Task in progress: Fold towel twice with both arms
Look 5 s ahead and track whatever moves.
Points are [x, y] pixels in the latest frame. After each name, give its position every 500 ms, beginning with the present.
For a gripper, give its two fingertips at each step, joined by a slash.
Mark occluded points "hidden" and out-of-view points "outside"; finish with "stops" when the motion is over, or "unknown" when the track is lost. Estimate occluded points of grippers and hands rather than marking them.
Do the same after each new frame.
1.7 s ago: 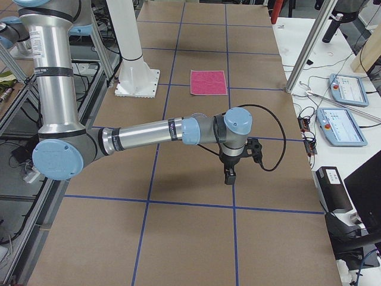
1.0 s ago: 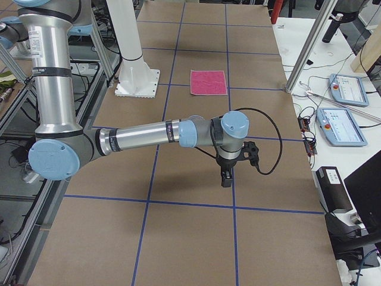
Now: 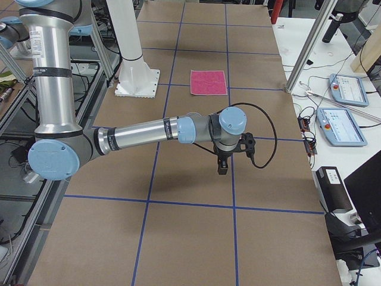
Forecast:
robot's left gripper: outside/[207, 0] [209, 4]/[211, 7] [208, 26]/[213, 28] [201, 42]/[207, 45] [196, 50]/[202, 53] [193, 54]/[198, 58] stops
robot's right gripper: [219, 151]/[220, 170] [224, 133]/[221, 150] [216, 113]/[210, 127] [200, 96]/[193, 108] [195, 84]/[189, 95] [196, 82]/[190, 92] [197, 87]/[190, 95] [196, 89]/[190, 97] [195, 91]/[190, 96] [194, 92]/[191, 96] [192, 93]/[192, 93]

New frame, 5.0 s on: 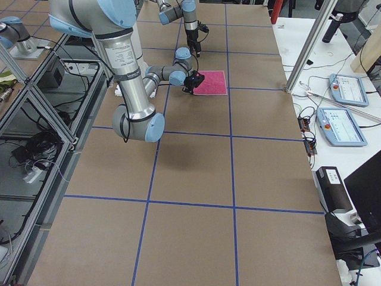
robot's left gripper: [192, 54]/[198, 58] [187, 58]/[193, 62] [187, 61]/[193, 66] [189, 64]/[195, 69] [191, 67]/[196, 71] [192, 68]/[197, 71] [192, 68]/[196, 71] [192, 70]/[195, 72] stops

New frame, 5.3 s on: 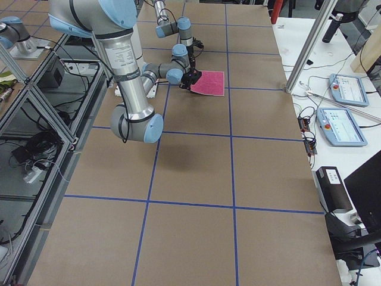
pink and grey towel: [207, 83] [206, 83] [206, 83] [207, 83] [208, 84] [209, 85] [211, 84] [212, 84] [214, 84] stops
robot's left gripper: [190, 71]/[192, 72] [190, 71]/[192, 72] [191, 71]/[191, 71] [190, 69]/[190, 69] [191, 68]/[191, 68] [202, 68]/[202, 68] [211, 71]/[211, 71] [215, 73]/[215, 73] [216, 73]/[216, 73] [218, 71]/[219, 72] [217, 67]/[224, 70]
robot's right gripper: [189, 89]/[189, 89] [190, 89]/[190, 90] [190, 90]/[190, 90] [188, 88]/[188, 88] [192, 85]/[192, 85] [202, 87]/[202, 87] [209, 90]/[209, 90] [216, 92]/[216, 92] [219, 92]/[219, 92] [224, 91]/[222, 93] [233, 83]/[224, 92]

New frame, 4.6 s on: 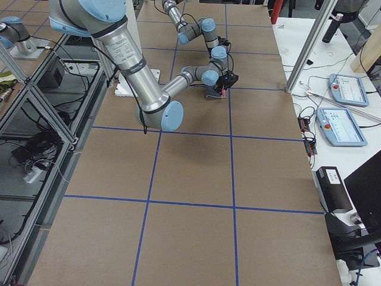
pink and grey towel: [215, 85] [215, 85] [215, 85] [215, 85] [215, 85] [214, 85] [213, 85] [211, 85] [208, 84] [205, 83] [203, 82]
robot's right gripper: [226, 90]/[222, 93] [233, 83]/[224, 92] [221, 85]/[211, 94] [212, 90]/[202, 97] [213, 92]/[204, 98] [211, 94]/[207, 98] [209, 95]/[208, 96] [204, 91]/[203, 92] [194, 85]/[193, 85] [187, 78]/[185, 79] [189, 78]/[185, 80]

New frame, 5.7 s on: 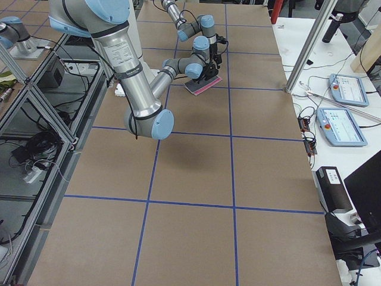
pink and grey towel: [203, 82] [203, 82] [203, 82] [205, 82] [210, 83] [212, 84] [214, 85] stops
robot's left gripper: [211, 66]/[218, 69] [207, 71]/[211, 74] [207, 73]/[208, 74] [212, 73]/[212, 74] [220, 77]/[221, 77] [228, 80]/[228, 80] [226, 74]/[232, 77] [213, 67]/[220, 70] [202, 73]/[208, 76] [198, 77]/[203, 79] [197, 78]/[202, 80]
robot's right gripper: [210, 76]/[199, 83] [213, 78]/[201, 85] [213, 79]/[201, 86] [213, 79]/[201, 86] [213, 79]/[201, 85] [213, 80]/[201, 86] [214, 80]/[202, 87] [214, 80]/[202, 86] [218, 83]/[207, 90] stops

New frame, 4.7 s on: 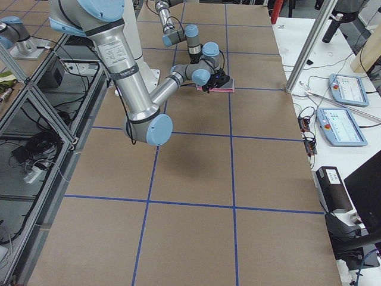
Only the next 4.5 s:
pink and grey towel: [215, 85] [216, 86] [217, 86] [221, 85] [225, 86] [229, 86] [233, 87] [234, 88] stops
robot's left gripper: [197, 77]/[202, 80] [199, 78]/[201, 80] [203, 77]/[203, 77] [214, 76]/[214, 76] [225, 77]/[226, 77] [234, 79]/[234, 79] [239, 81]/[239, 81] [241, 83]/[242, 83] [243, 83]/[244, 83] [244, 84]/[248, 85]

